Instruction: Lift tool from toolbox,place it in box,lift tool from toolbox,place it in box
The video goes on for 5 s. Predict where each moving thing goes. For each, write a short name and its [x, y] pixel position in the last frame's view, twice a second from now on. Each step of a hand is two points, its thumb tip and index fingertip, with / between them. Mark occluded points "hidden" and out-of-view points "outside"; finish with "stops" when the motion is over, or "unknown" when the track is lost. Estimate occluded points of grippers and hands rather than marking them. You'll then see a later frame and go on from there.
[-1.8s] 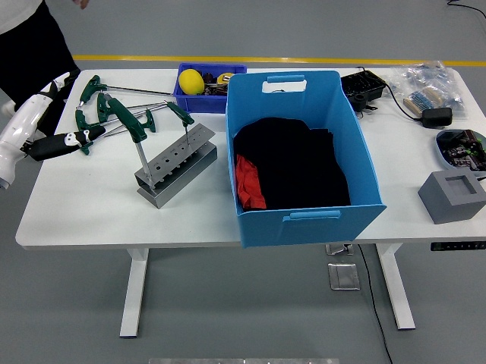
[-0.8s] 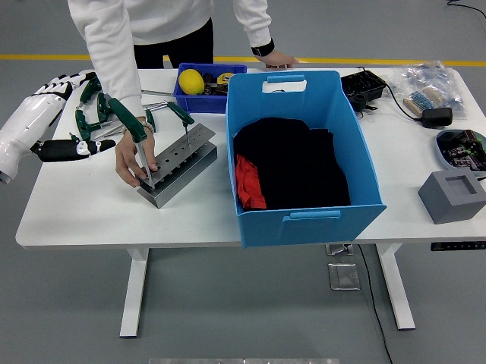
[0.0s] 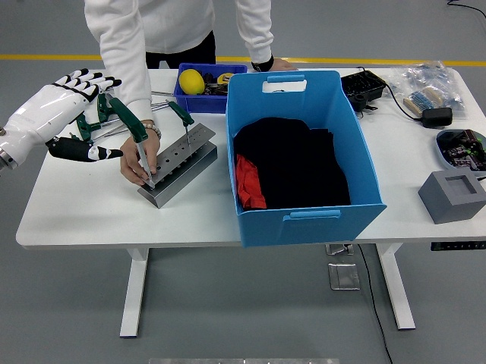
left robot hand: [122, 153]/[121, 82] [112, 161]/[140, 96] [116, 159]/[154, 103] [115, 154]/[158, 116] [117, 154]/[154, 121] [127, 155]/[153, 124] [136, 157]/[150, 125] [139, 158]/[146, 126] [139, 160]/[143, 127] [141, 163]/[144, 129] [148, 159]/[145, 128]

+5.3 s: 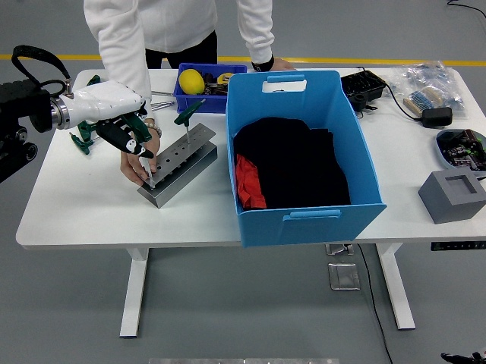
large green T-handle hex key: [136, 139] [137, 139] [141, 137] [143, 136] [145, 132] [145, 123] [142, 109] [137, 91] [148, 62] [200, 52] [271, 77]
left robot hand: [153, 156]/[145, 127] [160, 151]/[146, 126] [161, 140]/[147, 124] [157, 135]/[148, 122] [155, 130]/[148, 115] [153, 119]/[147, 102] [149, 102]/[142, 84] [142, 83]/[136, 63] [154, 57]/[145, 29] [207, 47]/[199, 20] [275, 70]/[272, 39]
human hand on the left: [154, 171]/[147, 180] [153, 166]/[143, 179] [106, 118]/[101, 125] [123, 84]/[113, 93] [185, 127]/[169, 134] [190, 143]/[171, 148] [190, 144]/[170, 149] stops

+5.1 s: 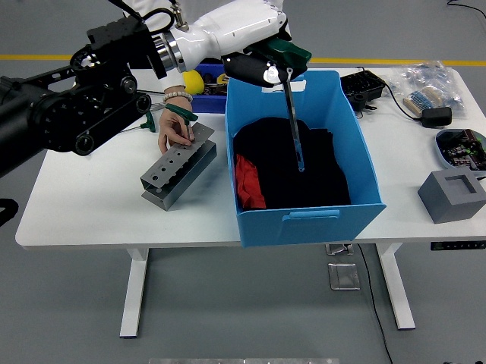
large green T-handle hex key: [286, 82] [316, 116] [306, 156] [293, 165] stops
small green T-handle hex key: [183, 121] [183, 121] hidden hidden [183, 121] [183, 121] [184, 121] [185, 122] [185, 124] [184, 128] [183, 131]
left robot hand: [289, 75]/[287, 42] [325, 108]/[320, 79] [338, 148]/[338, 128] [336, 136]/[347, 107] [265, 121]/[276, 93] [222, 125]/[227, 101] [217, 133]/[217, 107] [202, 136]/[202, 111] [201, 136]/[198, 112] [200, 140]/[195, 116] [195, 147]/[190, 124]
right robot hand: outside [445, 356]/[465, 362] [446, 350]/[462, 360] [448, 347]/[462, 358] [448, 358]/[466, 362] [448, 362]/[468, 362] [447, 360]/[467, 362] [445, 353]/[461, 362] [444, 344]/[463, 357] [443, 336]/[465, 351] [444, 335]/[465, 349]
human hand on the left: [190, 144]/[167, 151] [190, 144]/[167, 151] outside outside [190, 144]/[167, 151] [190, 144]/[167, 151] [190, 145]/[167, 152] [191, 145]/[167, 152] [190, 147]/[166, 154] [188, 150]/[164, 157] [188, 153]/[163, 160]

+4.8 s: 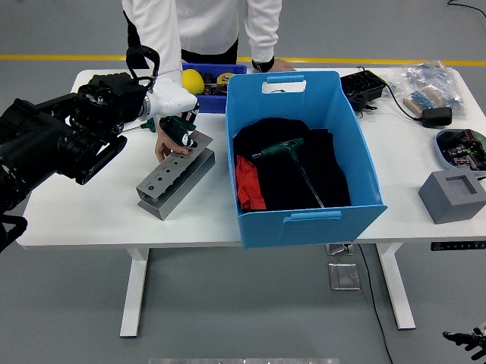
left robot hand: [196, 145]/[191, 122] [194, 151]/[189, 127] [198, 152]/[191, 130] [198, 156]/[190, 133] [200, 158]/[192, 135] [195, 158]/[189, 136] [190, 158]/[188, 137] [190, 157]/[188, 136] [193, 151]/[191, 135] [200, 150]/[193, 134] [195, 144]/[189, 129]
right robot hand: [443, 334]/[465, 349] [444, 335]/[465, 350] [444, 336]/[466, 351] [445, 337]/[467, 352] [444, 337]/[466, 353] [444, 336]/[465, 351] [445, 337]/[466, 353] [445, 338]/[466, 353] [445, 340]/[466, 355] [447, 346]/[466, 360] [447, 351]/[462, 362]
human hand on the left: [188, 153]/[163, 159] [188, 153]/[163, 160] [188, 153]/[163, 160] [187, 154]/[163, 161] [184, 154]/[164, 160] [159, 137]/[152, 144] [90, 25]/[86, 24] outside outside outside outside
human hand on the right: [270, 71]/[293, 71] [270, 71]/[293, 71] [270, 71]/[293, 71] [270, 71]/[293, 71] [270, 71]/[293, 71] [270, 71]/[293, 71] [270, 71]/[293, 71] [262, 49]/[263, 57] [143, 39]/[148, 47] [52, 27]/[58, 33] outside

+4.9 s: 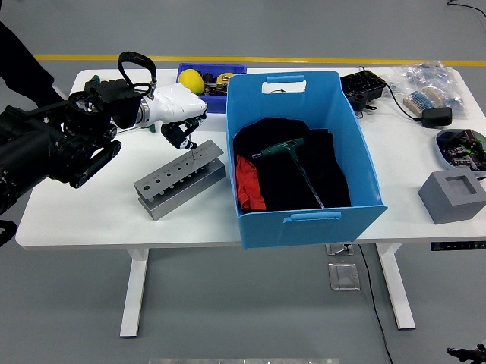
small green T-handle hex key: [188, 130] [187, 116] [191, 91] [205, 48] [269, 59] [306, 107] [306, 119] [259, 194] stops
left robot hand: [196, 146]/[190, 130] [194, 132]/[188, 117] [198, 103]/[191, 86] [214, 58]/[204, 40] [277, 70]/[268, 52] [313, 117]/[305, 100] [308, 131]/[311, 114] [308, 130]/[314, 104] [271, 36]/[255, 20] [161, 11]/[152, 1] [109, 60]/[109, 49]
right robot hand: [447, 350]/[462, 361] [447, 354]/[464, 362] [449, 359]/[466, 362] [451, 361]/[469, 362] [451, 359]/[469, 362] [451, 352]/[466, 362] [451, 348]/[465, 358] [451, 347]/[465, 357] [449, 354]/[466, 362] [448, 361]/[467, 362] outside

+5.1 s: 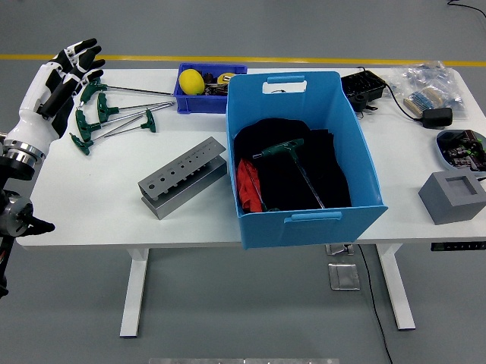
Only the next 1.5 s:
left robot hand: [102, 73]/[104, 61] [78, 120]/[79, 109] [70, 132]/[70, 121] [72, 127]/[72, 116]

